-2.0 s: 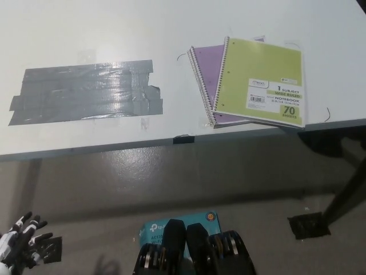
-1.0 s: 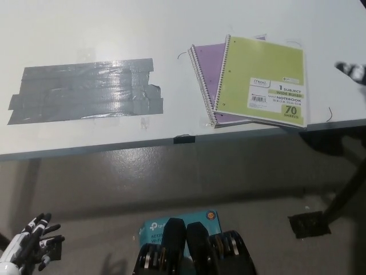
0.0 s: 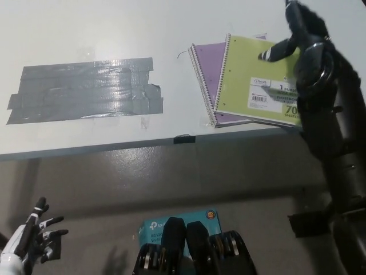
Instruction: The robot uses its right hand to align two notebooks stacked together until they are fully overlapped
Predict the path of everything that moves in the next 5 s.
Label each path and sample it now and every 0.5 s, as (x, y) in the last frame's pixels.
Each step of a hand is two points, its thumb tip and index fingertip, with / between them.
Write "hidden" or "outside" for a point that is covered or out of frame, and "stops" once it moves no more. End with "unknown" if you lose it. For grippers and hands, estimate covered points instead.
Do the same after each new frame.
green spiral notebook: (262, 81) (262, 81) (260, 79) (256, 76) (255, 75) (255, 71) (256, 70) (260, 72) (260, 70) (261, 71) (264, 72)
left robot hand: (43, 199)/(47, 206) (40, 194)/(53, 203) (45, 191)/(58, 200) (52, 185)/(65, 194) (60, 182)/(73, 191) (63, 181)/(77, 190) (69, 180)/(81, 189) (72, 180)/(84, 189) (74, 181)/(87, 190) (79, 182)/(92, 190) (80, 182)/(93, 190)
right robot hand: (260, 57)/(287, 0) (260, 94)/(277, 39) (256, 101)/(275, 54) (250, 102)/(276, 70) (249, 103)/(273, 73) (256, 104)/(268, 76) (261, 104)/(263, 84) (271, 102)/(272, 85) (274, 100)/(278, 83) (274, 101)/(276, 83) (276, 103)/(276, 86)

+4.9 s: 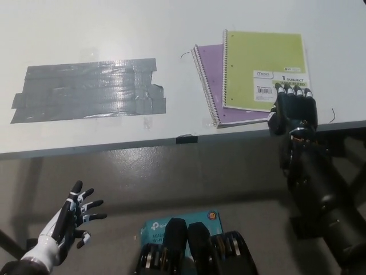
green spiral notebook: (265, 71) (258, 76) (251, 79) (247, 78) (240, 77) (231, 79) (234, 79) (242, 77) stops
left robot hand: (79, 182)/(93, 190) (80, 182)/(93, 190) (79, 182)/(92, 190) (79, 182)/(92, 190) (80, 181)/(93, 189) (80, 180)/(94, 188) (80, 181)/(93, 189) (78, 183)/(91, 191) (78, 183)/(91, 191) (77, 184)/(89, 192) (74, 191)/(89, 199)
right robot hand: (276, 102)/(277, 85) (274, 108)/(271, 91) (272, 112)/(267, 94) (271, 111)/(265, 92) (267, 109)/(259, 91) (261, 111)/(252, 92) (263, 111)/(254, 92) (266, 111)/(260, 92) (266, 111)/(260, 92) (277, 116)/(280, 75) (282, 95)/(290, 36)

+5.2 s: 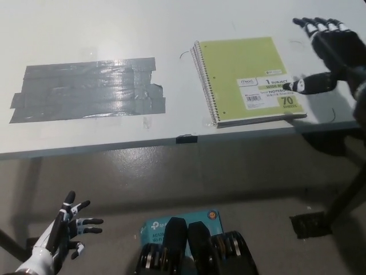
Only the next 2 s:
left robot hand: (73, 193)/(89, 202) (73, 200)/(88, 209) (62, 201)/(77, 210) (57, 206)/(71, 214) (54, 205)/(69, 214)
right robot hand: (284, 87)/(294, 20) outside outside (350, 262)/(365, 264) (350, 260)/(365, 262)

